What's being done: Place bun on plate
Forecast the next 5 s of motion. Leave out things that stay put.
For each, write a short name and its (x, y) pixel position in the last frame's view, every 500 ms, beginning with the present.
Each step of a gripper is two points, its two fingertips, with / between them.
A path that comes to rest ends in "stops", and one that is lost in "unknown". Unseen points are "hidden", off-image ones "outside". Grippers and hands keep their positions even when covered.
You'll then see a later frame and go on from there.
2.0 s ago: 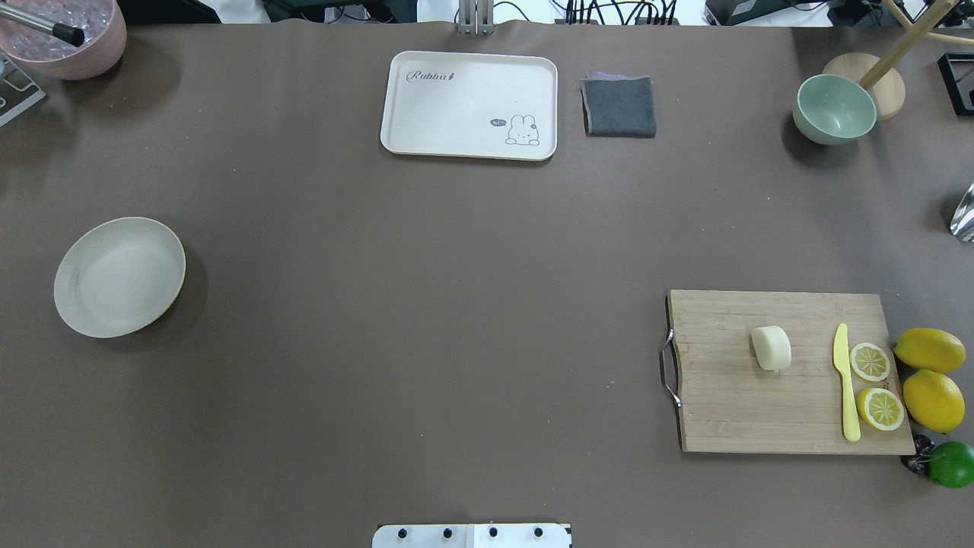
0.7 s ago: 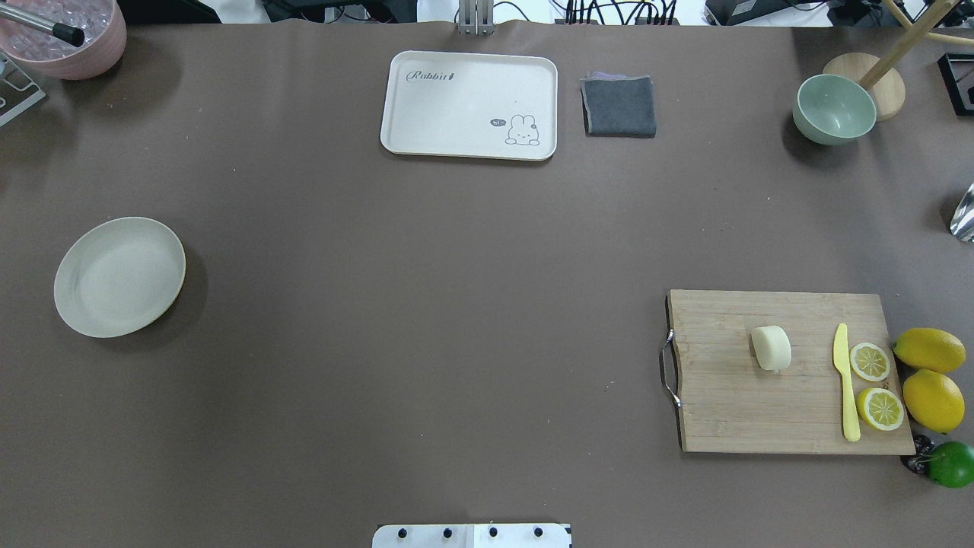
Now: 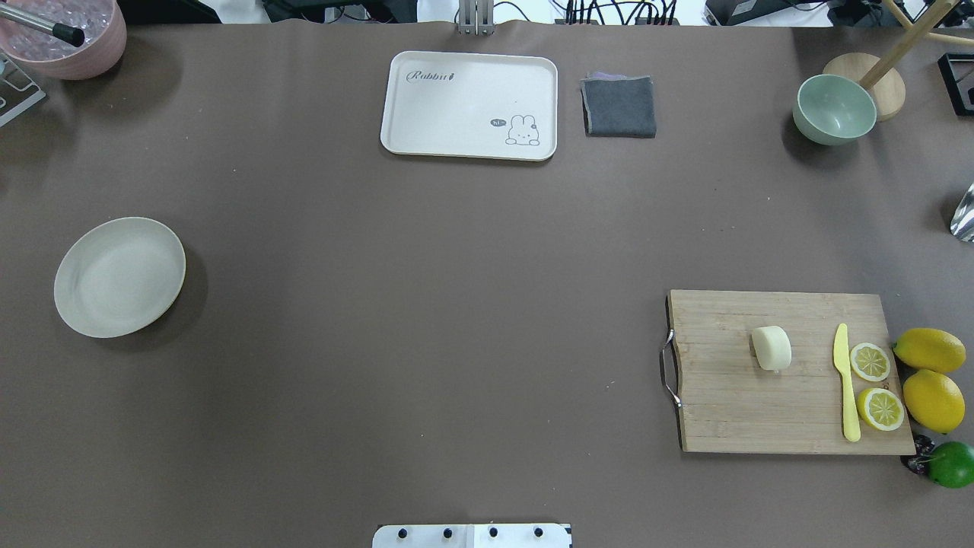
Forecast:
round cream plate: (120, 277) (120, 277) (120, 277) (120, 277) (120, 277) (120, 277) (121, 276) (137, 262) (191, 233) (285, 232) (380, 231)
robot's left gripper: outside outside outside/(33, 174) (30, 208)/(72, 223) (45, 227)/(84, 243) (63, 240)/(93, 254) (84, 252)/(100, 260) (90, 243)/(93, 245) (137, 203)/(139, 204) (233, 165)/(236, 165) (321, 213)/(324, 213)
robot's right gripper: outside outside outside outside outside outside outside outside (964, 99)/outside (937, 95)/outside (925, 77)/outside

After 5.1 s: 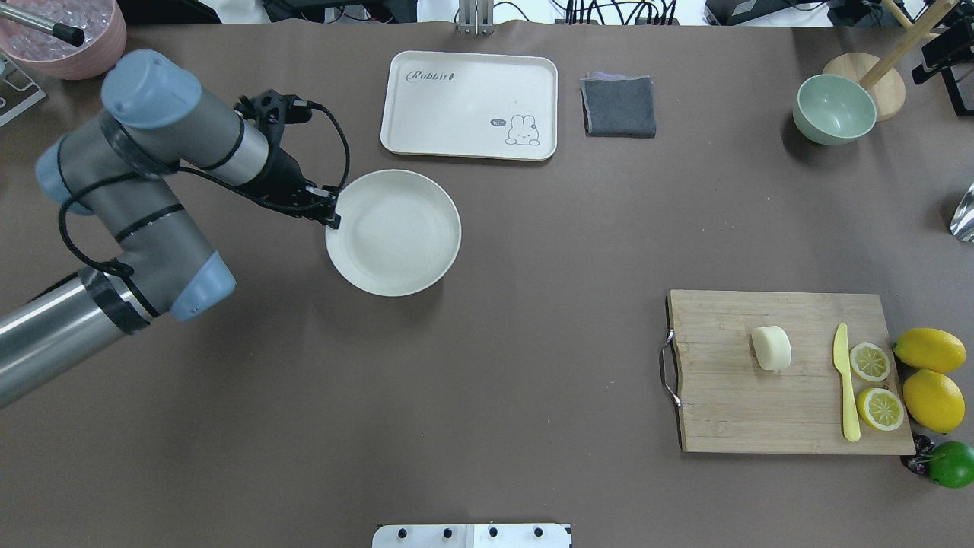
round cream plate: (393, 231) (451, 275) (470, 294) stops
robot's left gripper: (333, 221)/(336, 222) (400, 275)/(403, 276) (400, 268)/(423, 268) (342, 197)/(388, 193) (258, 147)/(303, 149) (219, 116)/(265, 118) (208, 113)/(255, 116) (203, 113)/(251, 115) (195, 115)/(243, 118) stops
robot's right gripper: (925, 75)/outside (921, 69)/outside (918, 70)/outside (878, 88)/(937, 85) (809, 146)/(863, 141) (784, 212)/(835, 204) (762, 273)/(814, 268) (751, 320)/(802, 317) (738, 331)/(790, 329) (746, 341)/(792, 339) (754, 347)/(774, 346)

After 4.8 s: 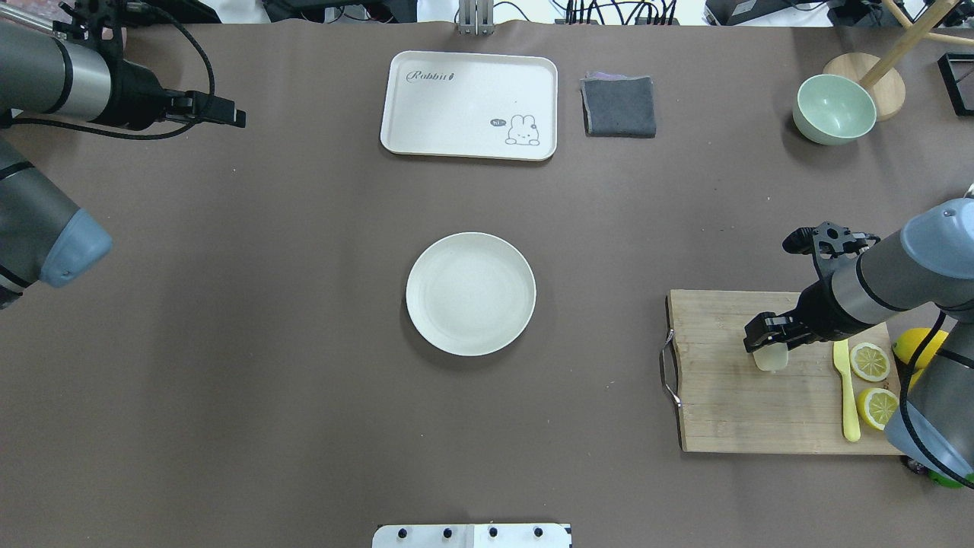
white steamed bun: (770, 349) (764, 334) (744, 305) (677, 246) (591, 231) (518, 251) (477, 275) (472, 283) stops
robot's left gripper: (194, 116)/(243, 120) (199, 120)/(249, 124) (203, 125)/(252, 130) (208, 128)/(256, 132) (223, 133)/(271, 138) (233, 136)/(280, 141) (234, 138)/(281, 143) (233, 138)/(280, 143) (229, 128)/(276, 134) (184, 92)/(235, 94) (72, 29)/(127, 28)
robot's right gripper: (747, 346)/(785, 344) (759, 344)/(765, 344) (747, 306)/(753, 306) (680, 240)/(684, 240) (592, 220)/(597, 220) (506, 242)/(510, 242) (473, 275)/(478, 274) (459, 290)/(481, 286) (444, 290)/(498, 281) (476, 245)/(531, 240) (583, 170)/(636, 166)

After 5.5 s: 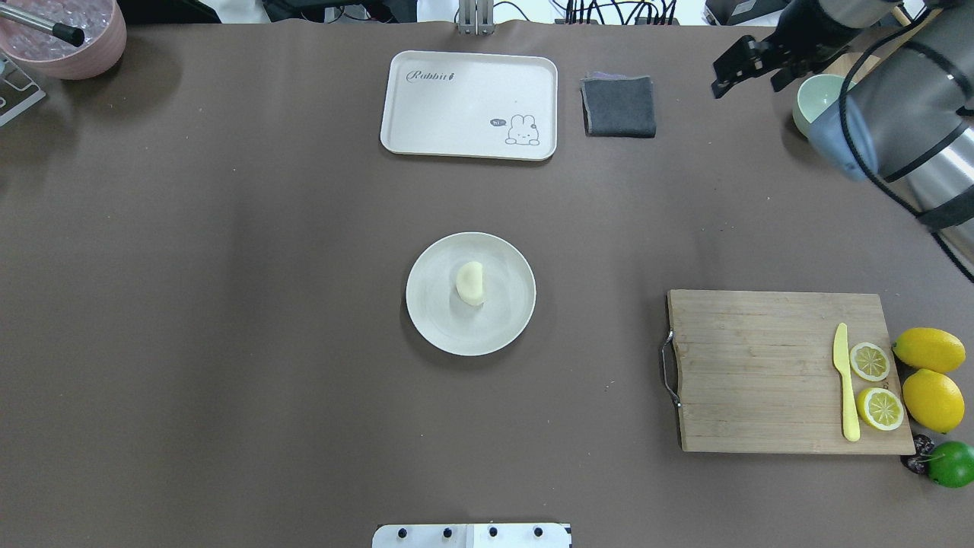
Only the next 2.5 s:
robot's right gripper: (711, 94)/(767, 88) (864, 73)/(922, 60) (940, 90)/outside (965, 100)/outside (971, 108)/outside outside

